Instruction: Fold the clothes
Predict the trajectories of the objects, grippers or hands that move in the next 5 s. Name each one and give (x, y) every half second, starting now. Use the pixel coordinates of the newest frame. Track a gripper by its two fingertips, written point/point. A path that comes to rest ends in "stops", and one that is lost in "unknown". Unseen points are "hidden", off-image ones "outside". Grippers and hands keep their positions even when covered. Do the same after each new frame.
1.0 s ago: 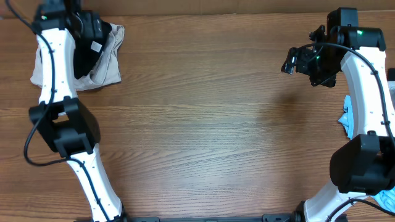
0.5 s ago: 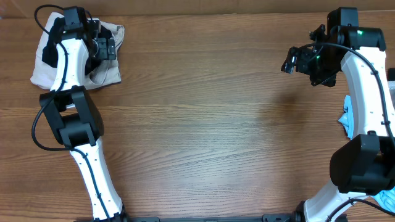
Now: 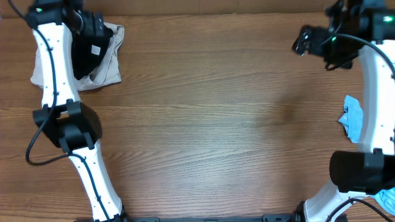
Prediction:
robot's left gripper: (69, 24)/(100, 22) (57, 6)/(91, 0) (57, 6)/outside (57, 6)/outside (58, 6)/outside (58, 6)/outside (58, 6)/outside (58, 6)/outside (58, 6)/outside (62, 12)/(96, 6) (58, 65)/(100, 59)
robot's right gripper: (295, 49)/(327, 58) (311, 36)/(349, 43) (313, 65)/(349, 60) (316, 62)/(357, 57) (304, 83)/(346, 73) (271, 125)/(302, 115) (272, 128)/(303, 121) (271, 130)/(301, 124) stops

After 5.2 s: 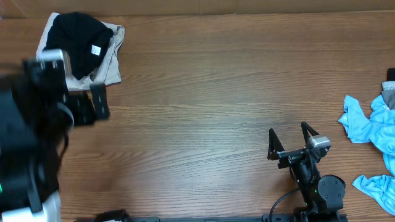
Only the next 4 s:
robot's left gripper: (61, 92)/(104, 87) (85, 108)/(124, 110) (101, 122)/(136, 126) (106, 125)/(139, 128) (110, 130)/(141, 131) stops

